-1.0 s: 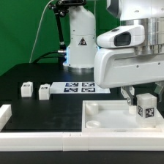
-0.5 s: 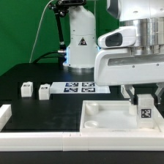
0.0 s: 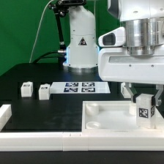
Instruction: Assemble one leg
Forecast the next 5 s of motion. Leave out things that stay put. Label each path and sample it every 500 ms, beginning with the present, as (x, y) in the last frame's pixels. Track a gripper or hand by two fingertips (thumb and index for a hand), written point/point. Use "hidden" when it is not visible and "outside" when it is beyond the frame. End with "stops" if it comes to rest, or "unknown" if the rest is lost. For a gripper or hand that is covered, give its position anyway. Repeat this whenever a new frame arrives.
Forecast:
white table leg with marker tags: (146, 111) (146, 111) (147, 111) (147, 111) (147, 112) (147, 112) (146, 112) (137, 111) (128, 111) (129, 111) (131, 111)
white square tabletop: (124, 120) (123, 120) (123, 120) (123, 120) (123, 120) (123, 120) (121, 120) (114, 117) (107, 115) (107, 116) (108, 117)
gripper: (140, 103)/(153, 104) (141, 101)/(154, 106) (137, 100)/(163, 106) (135, 102)/outside (134, 105)/(163, 102) (136, 107)/(157, 103) (141, 105)/(155, 104) (133, 103)/(147, 106) (124, 102)/(136, 106) (118, 100)/(143, 108) (118, 100)/(144, 108)

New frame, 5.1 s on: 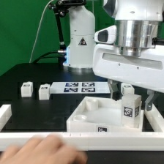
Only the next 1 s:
human hand: (84, 158)/(61, 140) (71, 161)/(49, 151) (58, 163)/(37, 162)

